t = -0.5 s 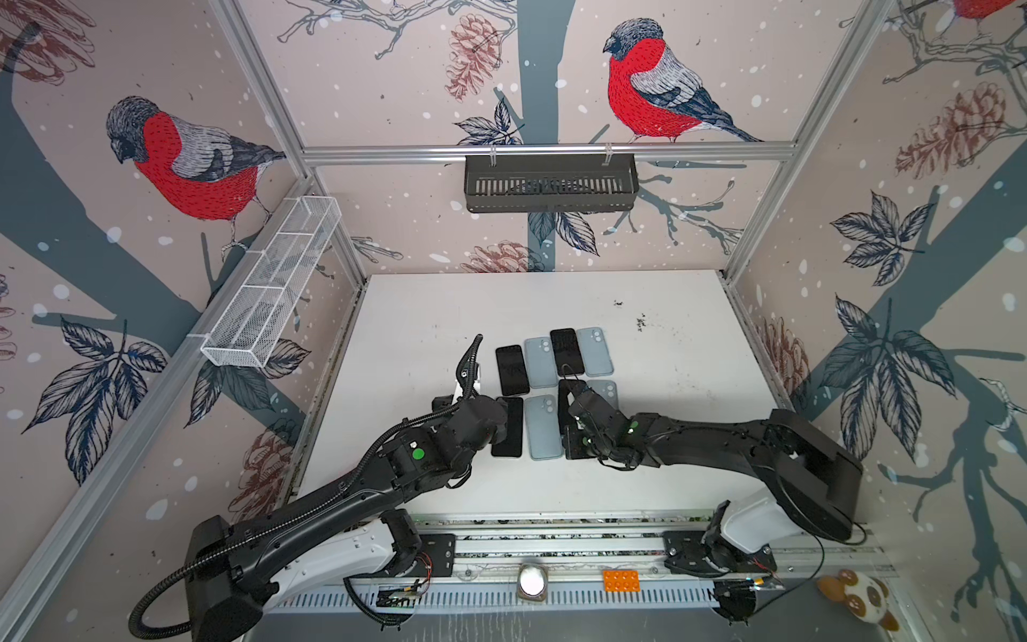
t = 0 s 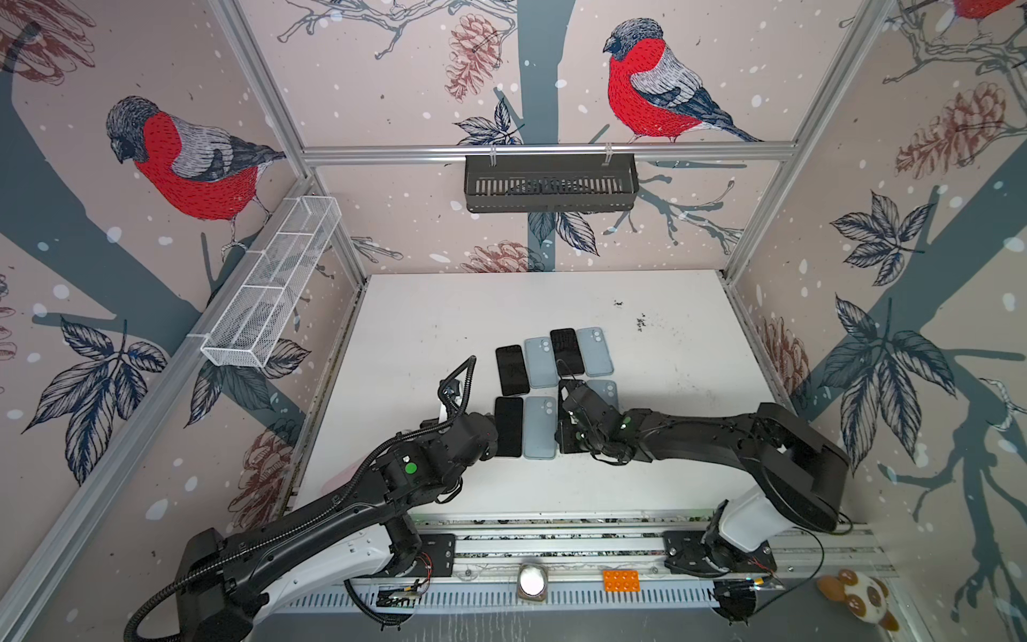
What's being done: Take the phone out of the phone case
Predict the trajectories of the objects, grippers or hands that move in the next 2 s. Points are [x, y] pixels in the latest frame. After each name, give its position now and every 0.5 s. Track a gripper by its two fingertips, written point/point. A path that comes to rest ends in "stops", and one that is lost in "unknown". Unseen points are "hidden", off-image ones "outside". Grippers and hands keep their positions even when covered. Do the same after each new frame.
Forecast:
robot's left gripper: [446, 420]/[489, 416] [458, 421]/[500, 418] [397, 363]/[442, 349] [379, 387]/[422, 377] [391, 361]/[431, 355]
robot's right gripper: [555, 436]/[560, 436] [580, 396]/[613, 395] [692, 348]/[731, 365] [683, 363]/[724, 372] [691, 348]/[732, 360]

